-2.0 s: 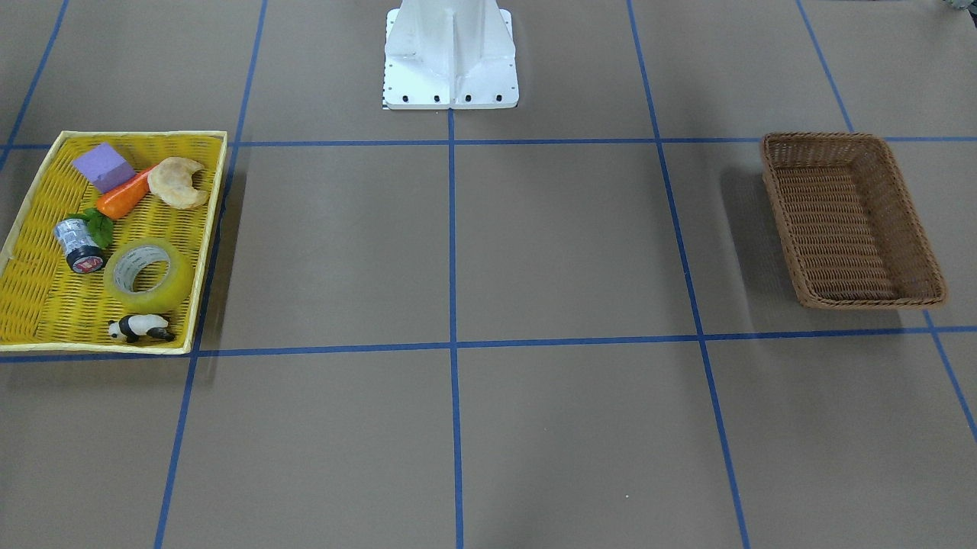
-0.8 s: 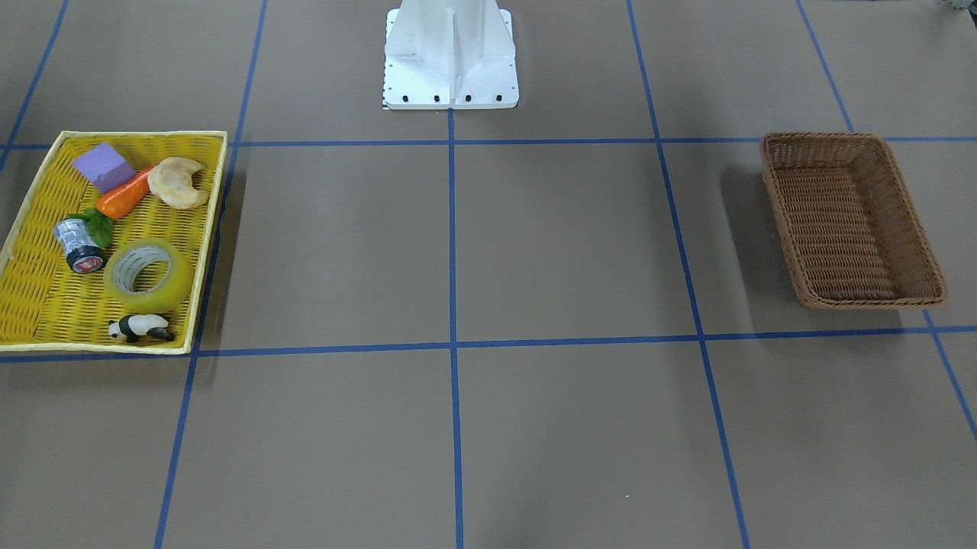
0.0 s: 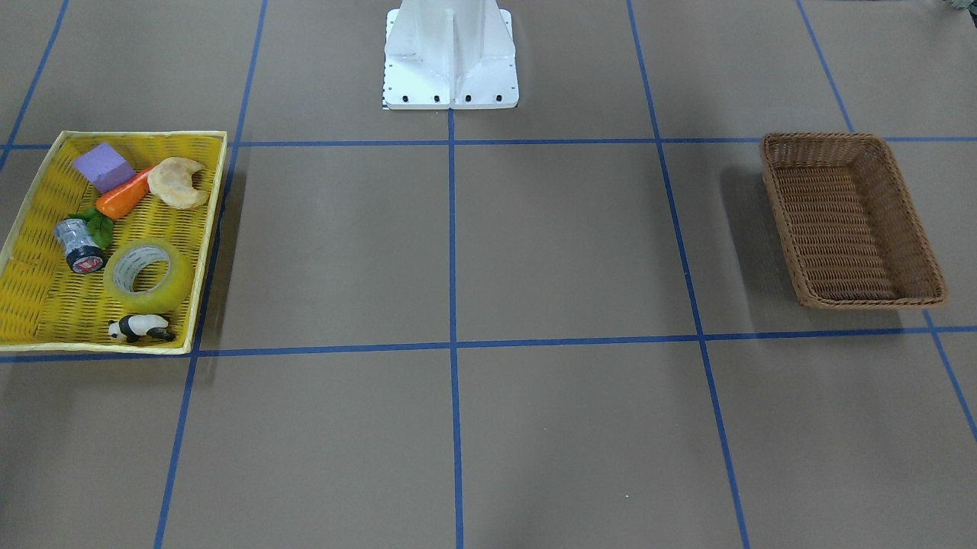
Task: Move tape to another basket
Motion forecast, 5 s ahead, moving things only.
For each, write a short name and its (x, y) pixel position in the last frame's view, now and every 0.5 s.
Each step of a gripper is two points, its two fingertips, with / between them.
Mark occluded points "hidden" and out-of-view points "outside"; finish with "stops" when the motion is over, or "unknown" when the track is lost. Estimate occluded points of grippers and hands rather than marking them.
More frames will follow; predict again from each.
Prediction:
yellow tape roll: (148, 274) (148, 274) (148, 274) (148, 274) (148, 274) (148, 274) (135, 272) (121, 270) (145, 265) (219, 257) (293, 250)
robot's left gripper: outside outside outside outside outside outside outside outside outside outside outside/(921, 213)
robot's right gripper: outside (55, 279)/outside (106, 269)/(48, 302) (128, 267)/(73, 299) (135, 270)/(83, 301) (137, 278)/(105, 298) (120, 286)/(107, 294) (89, 282)/(76, 290) (95, 288)/(80, 296) (161, 288)/(146, 296) (253, 267)/(239, 275)

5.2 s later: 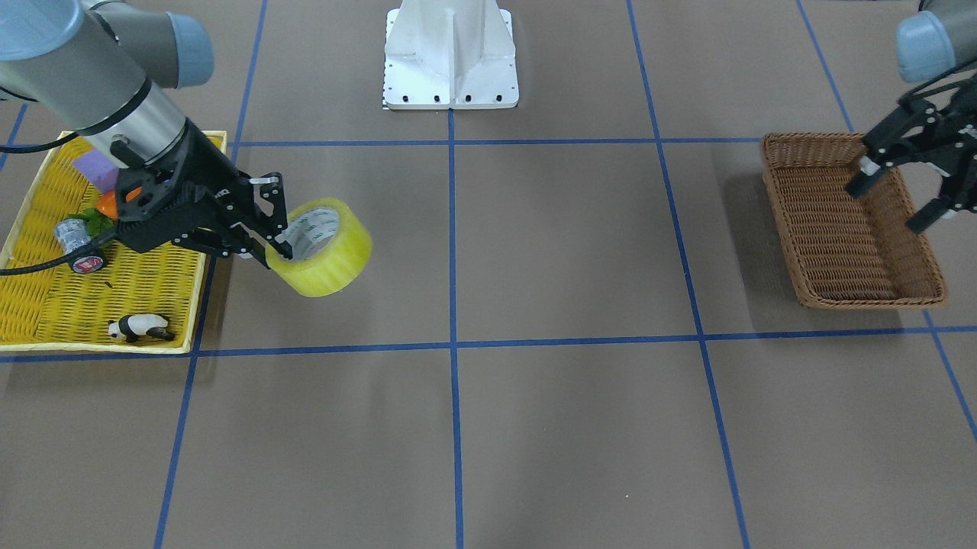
yellow tape roll: (319, 247) (417, 216) (493, 189) (521, 170) (547, 152) (551, 147) (555, 143) (556, 140) (558, 139) (560, 141) (573, 147)
robot's left gripper: (915, 229)/(856, 196) (736, 189)/(686, 145) (645, 165)/(598, 116) (608, 154)/(565, 103) (605, 153)/(561, 101) (605, 158)/(562, 107) (605, 158)/(561, 108) (598, 156)/(559, 111) (587, 151)/(562, 123) stops
robot's right gripper: (290, 256)/(276, 264) (399, 227)/(385, 234) (476, 192)/(462, 201) (505, 170)/(492, 180) (521, 164)/(508, 174) (527, 154)/(515, 164) (529, 151)/(517, 161) (533, 149)/(519, 160) (544, 138)/(501, 171) (536, 131)/(481, 174) (501, 122)/(449, 166)

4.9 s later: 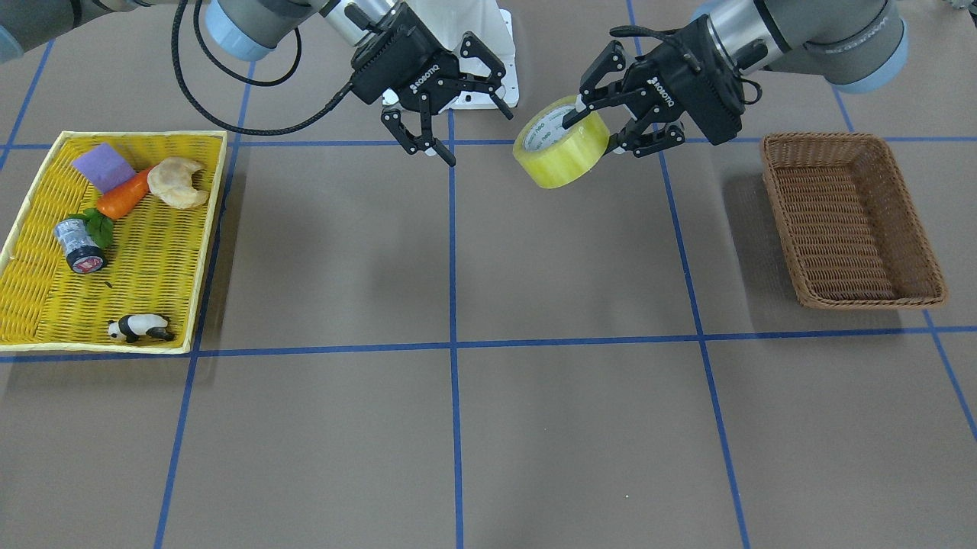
yellow tape roll: (562, 143) (619, 159) (676, 175) (733, 191) (771, 196) (808, 200) (844, 204) (850, 213) (849, 223) (849, 232) (849, 236)
robot's left gripper: (590, 155)/(565, 127) (608, 168)/(583, 143) (659, 184)/(634, 162) (760, 196)/(735, 177) (847, 191)/(820, 177) (871, 181)/(846, 171) (880, 202)/(857, 195) (885, 217)/(855, 206) (899, 221)/(859, 205) (952, 223)/(909, 208) outside
robot's right gripper: (510, 118)/(458, 162) (417, 192)/(360, 227) (277, 293)/(208, 314) (183, 318)/(108, 337) (117, 322)/(40, 337) outside outside outside stops

